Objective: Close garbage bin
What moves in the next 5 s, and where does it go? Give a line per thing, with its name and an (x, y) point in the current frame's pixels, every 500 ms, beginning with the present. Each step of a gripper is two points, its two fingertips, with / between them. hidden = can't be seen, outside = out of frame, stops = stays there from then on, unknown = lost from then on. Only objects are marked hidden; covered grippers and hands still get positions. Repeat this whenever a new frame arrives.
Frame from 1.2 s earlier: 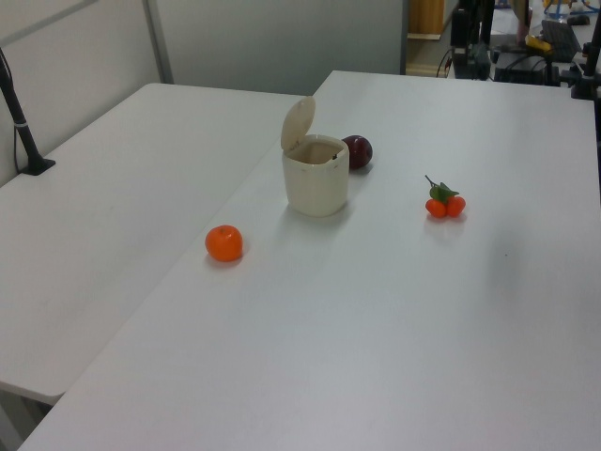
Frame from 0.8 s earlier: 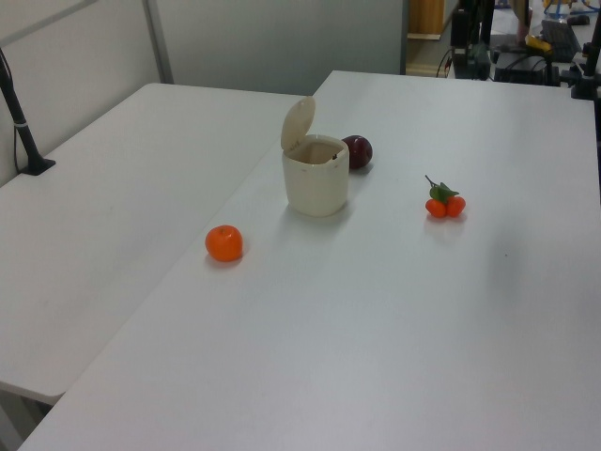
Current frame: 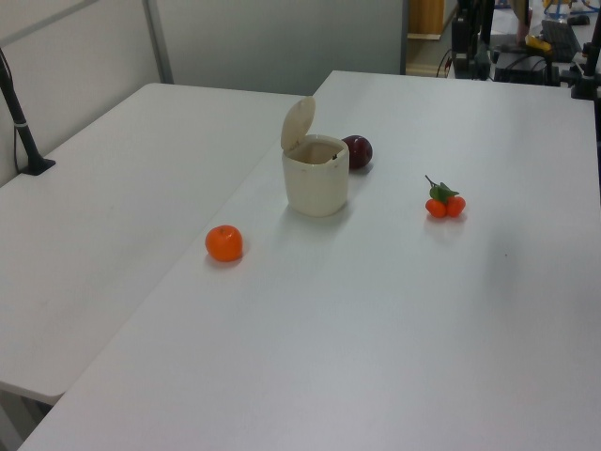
cream garbage bin lid: (298, 123) (298, 123) (298, 123) (298, 123) (298, 123) (298, 123) (301, 126) (308, 135) (315, 148) stops
gripper: (471, 54)/(462, 69) (455, 69)/(455, 69) (410, 77)/(410, 77) (357, 74)/(357, 74) (316, 76)/(316, 76) (300, 89)/(300, 89) (300, 95)/(300, 95) (320, 128)/(320, 128) (327, 145)/(326, 145) stops

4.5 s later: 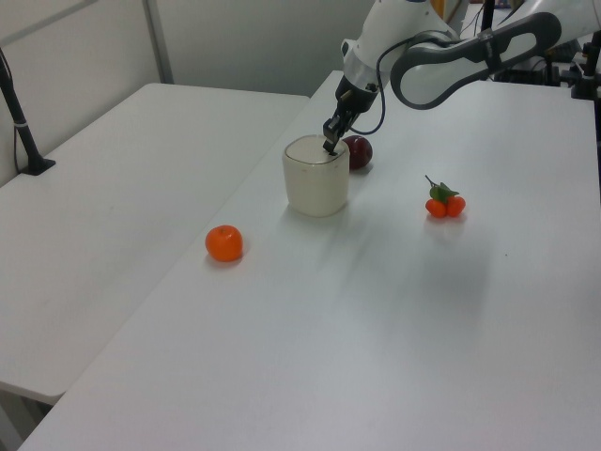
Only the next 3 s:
gripper: (328, 148)/(327, 148) (328, 149)/(328, 149) (327, 150)/(327, 150) (328, 149)/(328, 149) (360, 120)/(360, 120) (419, 92)/(419, 93) (450, 81)/(446, 89)

